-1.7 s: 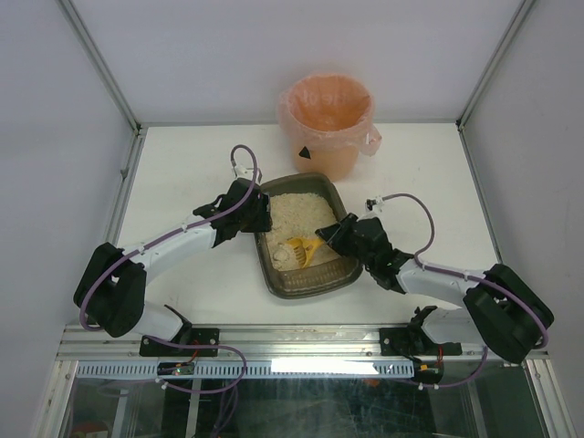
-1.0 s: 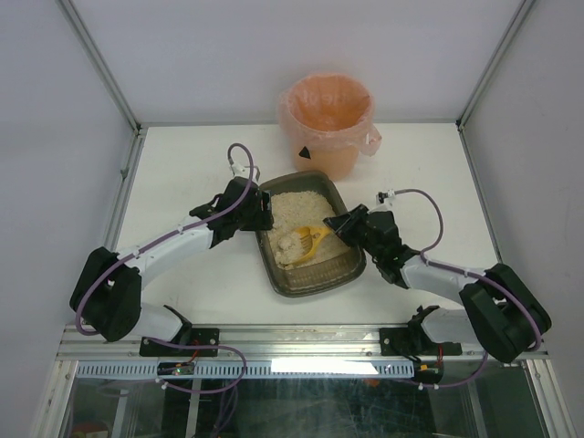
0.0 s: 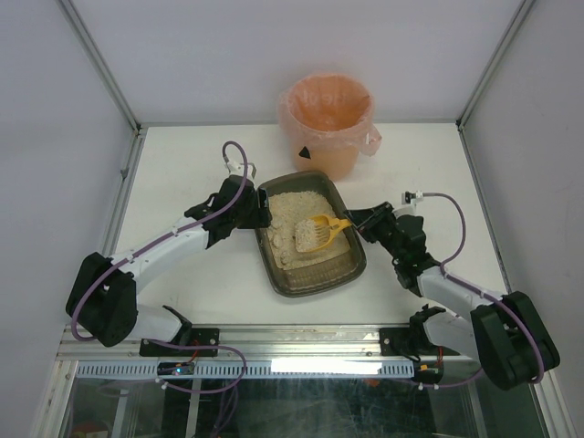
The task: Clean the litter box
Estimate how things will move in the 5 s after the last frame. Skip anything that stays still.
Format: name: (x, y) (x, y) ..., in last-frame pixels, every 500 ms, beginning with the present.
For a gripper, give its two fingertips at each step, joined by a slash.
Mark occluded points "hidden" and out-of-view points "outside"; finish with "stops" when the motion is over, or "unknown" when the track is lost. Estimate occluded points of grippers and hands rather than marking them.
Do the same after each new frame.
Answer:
yellow litter scoop: (330, 230) (331, 235) (333, 238) (334, 238) (334, 238) (334, 236) (320, 219) (313, 216) (307, 219) (296, 227) (288, 235)
dark litter box: (310, 234) (310, 234) (310, 234) (310, 234) (310, 234) (310, 234) (310, 234) (310, 234) (310, 234) (302, 235) (291, 237)
beige litter clump: (277, 241) (277, 241) (277, 241) (277, 241) (277, 241) (277, 241) (277, 241) (277, 241) (277, 241) (270, 239) (261, 237)
beige litter clump: (273, 232) (273, 232) (273, 232) (273, 232) (273, 232) (273, 232) (273, 232) (273, 232) (273, 232) (268, 229) (262, 225)
robot's left gripper: (250, 217)/(270, 216) (252, 217)/(271, 217) (252, 215)/(271, 214) (251, 216)/(271, 216) (253, 217)/(272, 216) (253, 217)/(272, 216) (252, 219)/(270, 218) (254, 221)/(268, 221) (258, 224)/(269, 223) (258, 218)/(268, 217) (255, 204)/(265, 203)
robot's right gripper: (346, 211)/(347, 213) (345, 210)/(350, 213) (356, 194)/(374, 200) (361, 214)/(380, 219) (358, 224)/(367, 228) (358, 218)/(360, 219) (342, 192)/(345, 192) (324, 191)/(328, 190) (318, 197)/(322, 197) (311, 211)/(314, 212) (305, 239)/(307, 240)

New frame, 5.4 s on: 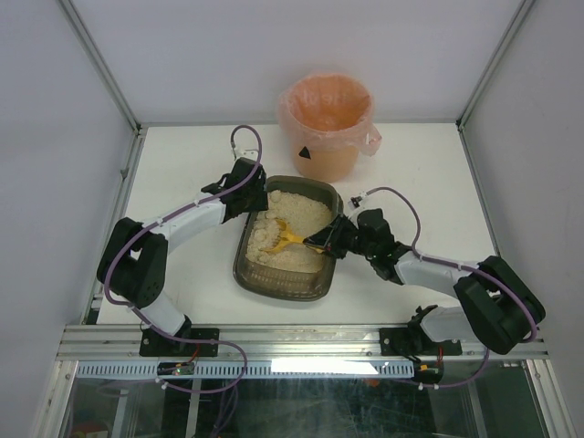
yellow litter scoop: (287, 238) (289, 237) (293, 237) (300, 238) (305, 231) (308, 224) (309, 218) (309, 219) (308, 220) (310, 215) (308, 207)
beige litter clump: (259, 235) (262, 233) (265, 231) (271, 230) (277, 222) (286, 216) (296, 215) (295, 218) (295, 218) (297, 211) (294, 206)
robot's left gripper: (255, 204)/(267, 203) (253, 200)/(267, 199) (250, 198)/(266, 197) (250, 196)/(266, 195) (239, 183)/(257, 181) (232, 179)/(251, 177) (231, 181)/(249, 179) (231, 182)/(249, 180) (233, 182)/(250, 181) stops
robot's right gripper: (304, 242)/(306, 243) (306, 241)/(308, 243) (316, 243)/(317, 244) (323, 249)/(324, 250) (331, 246)/(332, 247) (335, 238)/(336, 240) (340, 235)/(340, 236) (339, 237)/(339, 239) (338, 237)/(338, 239) stops

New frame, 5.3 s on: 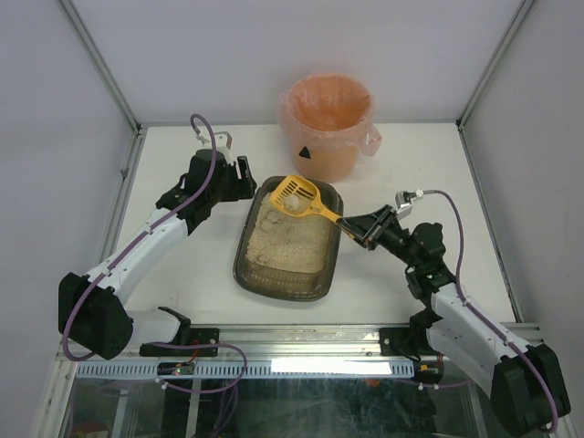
yellow litter scoop: (307, 203) (325, 131) (335, 100) (338, 95) (330, 101) (321, 139) (311, 201) (301, 223) (294, 221) (286, 222) (284, 223)
beige litter clump: (292, 203) (313, 131) (319, 106) (318, 105) hidden hidden hidden hidden hidden hidden hidden
robot's left gripper: (233, 185)/(255, 184) (231, 185)/(254, 183) (228, 184)/(252, 182) (228, 186)/(250, 184) (235, 192)/(254, 190) (240, 195)/(255, 194) (242, 198)/(257, 196) (248, 202)/(262, 201) (251, 209)/(264, 209) (247, 209)/(261, 209) (244, 208)/(258, 208)
robot's right gripper: (338, 220)/(338, 221) (352, 152)/(353, 155) (363, 107)/(366, 109) (341, 109)/(345, 108) (355, 111)/(360, 110) (334, 183)/(337, 183) (329, 214)/(333, 216) (315, 215)/(319, 217) (308, 214)/(312, 216) (298, 220)/(301, 222) (299, 225)/(302, 226)

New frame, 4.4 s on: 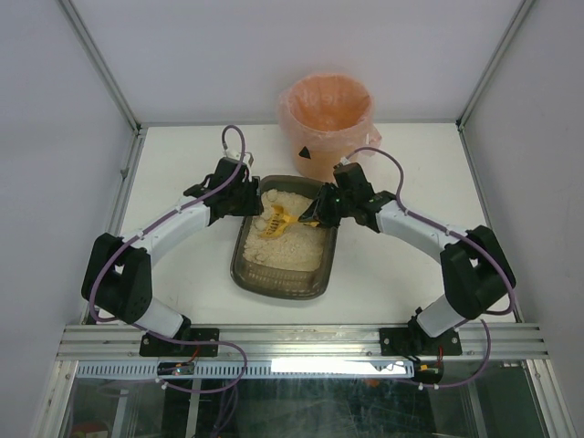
yellow litter scoop: (287, 222) (283, 223) (290, 224) (294, 224) (303, 217) (301, 211) (299, 212) (300, 214) (298, 215) stops
beige litter clump: (266, 214) (263, 213) (272, 215) (275, 213) (284, 202) (292, 206) (295, 209) (292, 216) (286, 213) (279, 210) (274, 204)
beige litter clump: (260, 224) (256, 223) (265, 226) (269, 224) (276, 214) (283, 213) (282, 212) (281, 216) stops
robot's left gripper: (250, 210)/(263, 209) (245, 208)/(258, 208) (244, 208)/(258, 208) (238, 188)/(254, 187) (230, 178)/(247, 178) (228, 178)/(245, 178) (226, 178)/(244, 177) (227, 178)/(244, 177) (225, 178)/(245, 177) (222, 179)/(245, 177) (220, 179)/(242, 177)
robot's right gripper: (301, 220)/(304, 222) (298, 223)/(301, 225) (309, 226)/(311, 228) (318, 230)/(320, 231) (329, 232)/(330, 233) (332, 228)/(332, 229) (334, 226)/(335, 227) (334, 226)/(334, 228) (330, 225)/(331, 226) (326, 227)/(327, 229) (325, 226)/(326, 228)

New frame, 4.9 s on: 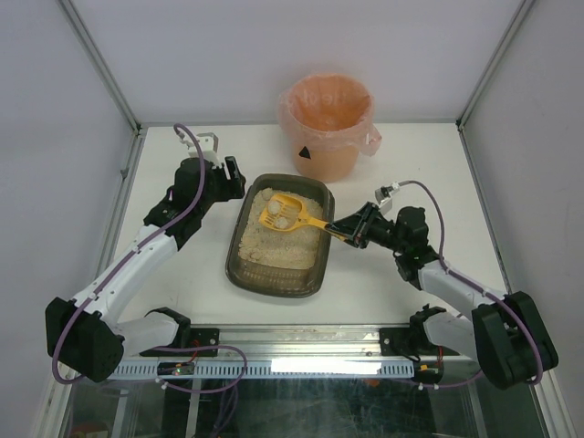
yellow litter scoop: (295, 216) (293, 204) (324, 115) (337, 104) hidden (341, 69) (317, 136) (293, 213) (292, 230) stops
beige litter clump: (275, 207) (273, 195) (307, 104) (326, 108) hidden hidden hidden hidden hidden hidden hidden
beige litter clump: (282, 222) (281, 211) (311, 123) hidden hidden hidden hidden hidden hidden hidden hidden
robot's left gripper: (221, 179)/(244, 178) (219, 179)/(242, 177) (218, 179)/(241, 177) (220, 181)/(243, 180) (219, 182)/(243, 180) (215, 182)/(240, 180) (207, 178)/(234, 175) (206, 179)/(233, 176) (205, 179)/(233, 176) (189, 182)/(223, 177) (180, 204)/(214, 200)
robot's right gripper: (325, 226)/(326, 228) (327, 215)/(328, 216) (355, 137)/(357, 139) (359, 114)/(362, 115) (350, 110)/(354, 108) (352, 107)/(357, 104) (333, 164)/(336, 163) (315, 224)/(318, 225) (324, 223)/(342, 228) (372, 196)/(405, 201) (387, 208)/(419, 213)

